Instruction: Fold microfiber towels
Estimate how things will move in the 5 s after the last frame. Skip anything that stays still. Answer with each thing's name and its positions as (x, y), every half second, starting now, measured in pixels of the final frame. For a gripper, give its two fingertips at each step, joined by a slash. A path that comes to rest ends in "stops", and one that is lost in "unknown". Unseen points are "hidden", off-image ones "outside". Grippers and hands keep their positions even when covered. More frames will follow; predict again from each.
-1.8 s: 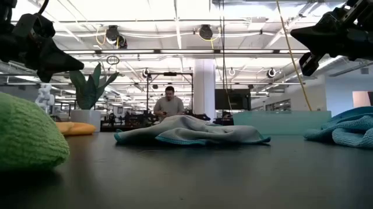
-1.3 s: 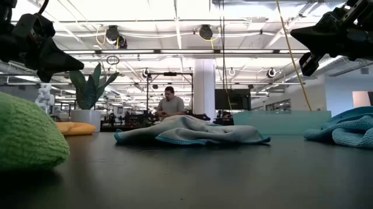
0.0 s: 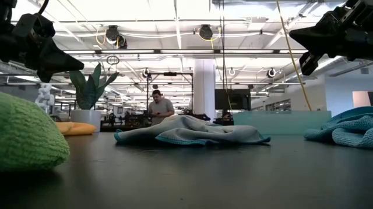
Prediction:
gray microfiber towel with teal trim: (191, 132) (191, 132) (191, 132) (191, 132) (191, 132) (191, 132) (192, 132) (196, 132) (230, 123) (246, 116) (244, 115)
left gripper: (84, 66)/(79, 67) (86, 50)/(81, 51) (87, 33)/(83, 35) (89, 37)/(85, 39) (92, 45)/(87, 47) (94, 53)/(89, 55) (92, 52)/(88, 55) (92, 53)/(88, 55) (93, 62)/(88, 63) (109, 86)/(102, 87) (131, 112)/(129, 111)
right gripper: (290, 33)/(293, 35) (283, 30)/(287, 32) (276, 27)/(281, 29) (271, 56)/(273, 56) (266, 93)/(264, 91) (261, 130)/(255, 125) (265, 135)/(248, 125) (267, 134)/(256, 128) (289, 101)/(282, 99) (285, 70)/(279, 70) (275, 65)/(270, 65)

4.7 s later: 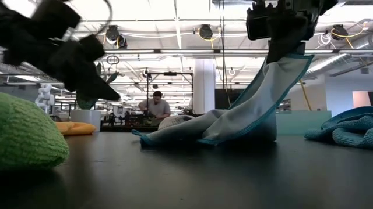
gray microfiber towel with teal trim: (242, 114) (244, 116) (246, 118) (225, 109) (197, 89) (190, 86) (188, 89) (185, 78) (188, 59) (181, 96) (187, 119)
left gripper: (119, 98)/(112, 99) (139, 122)/(141, 119) (152, 137)/(157, 133) (145, 100)/(149, 98) (139, 41)/(143, 39) (111, 35)/(115, 33) (78, 44)/(83, 41) outside outside (49, 71)/(57, 67) (44, 61)/(55, 61)
right gripper: (273, 63)/(267, 63) (277, 66)/(271, 67) (279, 71)/(274, 72) (272, 60)/(267, 60) (242, 49)/(238, 46) (258, 52)/(254, 48) (288, 58)/(283, 54) outside (235, 8)/(233, 5) (285, 70)/(279, 66) (321, 82)/(311, 79)

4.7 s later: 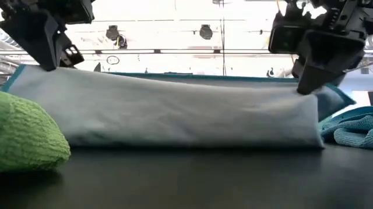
gray microfiber towel with teal trim: (178, 110) (194, 126) (210, 141) (213, 144) (213, 144) (213, 144) (205, 141) (191, 135) (178, 129) (180, 125) (178, 132)
left gripper: (49, 71)/(57, 67) (41, 55)/(53, 57) (33, 39)/(50, 47) (10, 78)/(20, 82) (0, 120)/(8, 118) (0, 140)/(8, 136) (1, 126)/(8, 122) (3, 95)/(11, 92) (5, 64)/(13, 62) (44, 89)/(49, 85) (65, 107)/(69, 104)
right gripper: (304, 95)/(298, 91) (332, 74)/(320, 71) (360, 53)/(342, 50) (371, 91)/(354, 89) (372, 112)/(358, 111) (372, 140)/(365, 135) (364, 143)/(359, 136) (348, 116)/(341, 109) (332, 88)/(323, 83) (252, 88)/(247, 85) (248, 106)/(244, 103)

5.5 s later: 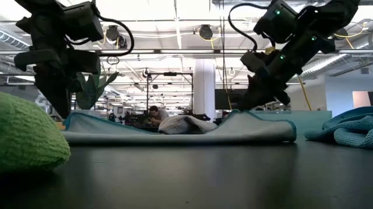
gray microfiber towel with teal trim: (175, 135) (174, 136) (174, 136) (173, 137) (168, 138) (158, 139) (156, 139) (159, 140) (215, 148) (265, 147) (274, 146)
left gripper: (65, 119)/(69, 116) (71, 120)/(75, 116) (84, 109)/(89, 107) (105, 117)/(109, 116) (108, 130)/(112, 128) (123, 116)/(127, 113) (124, 113)/(129, 110) (124, 114)/(128, 111) (108, 85)/(116, 82) (88, 51)/(102, 47) (146, 103)/(172, 94)
right gripper: (241, 111)/(235, 108) (242, 119)/(236, 115) (248, 117)/(240, 113) (255, 121)/(250, 117) (251, 127)/(245, 124) (221, 101)/(215, 97) (133, 114)/(127, 110) (110, 140)/(102, 137) (283, 144)/(267, 138) (354, 89)/(338, 91) outside

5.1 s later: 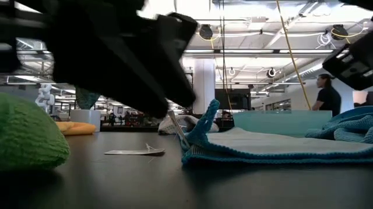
gray microfiber towel with teal trim: (274, 146) (273, 147) (273, 147) (273, 148) (275, 148) (279, 136) (261, 102) (233, 100) (225, 116) (222, 126) (223, 135)
left gripper: (161, 118)/(190, 107) (168, 154)/(198, 142) (170, 168)/(200, 155) (173, 167)/(198, 155) (182, 166)/(196, 156) (178, 146)/(189, 136) outside (157, 46)/(164, 42) (169, 64)/(175, 59) (184, 85)/(189, 82) (191, 107)/(196, 103)
right gripper: outside outside outside (372, 147)/(372, 140) outside outside outside (287, 42)/(282, 39) (283, 58)/(278, 55) (278, 77)/(273, 74) (286, 106)/(281, 103)

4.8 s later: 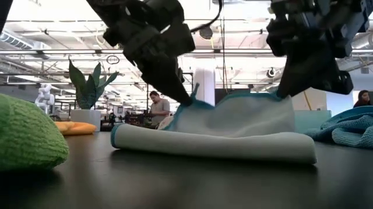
gray microfiber towel with teal trim: (223, 133) (223, 139) (220, 143) (222, 143) (233, 142) (242, 142) (245, 142) (245, 142) (245, 142) (242, 143) (240, 143)
left gripper: (187, 106)/(192, 102) (196, 108)/(200, 105) (188, 102)/(192, 99) (189, 131)/(194, 128) (188, 135)/(193, 132) (195, 132)/(199, 129) (194, 133)/(199, 131) (191, 113)/(196, 110) (188, 87)/(192, 84) (173, 120)/(179, 116) (161, 147)/(168, 142)
right gripper: (283, 98)/(277, 95) (292, 118)/(286, 114) (277, 92)/(269, 77) (284, 118)/(277, 114) (285, 134)/(278, 130) (281, 137)/(274, 133) (270, 126)/(265, 122) (286, 130)/(281, 125) (310, 138)/(302, 131) (309, 143)/(300, 139) (308, 148)/(298, 145)

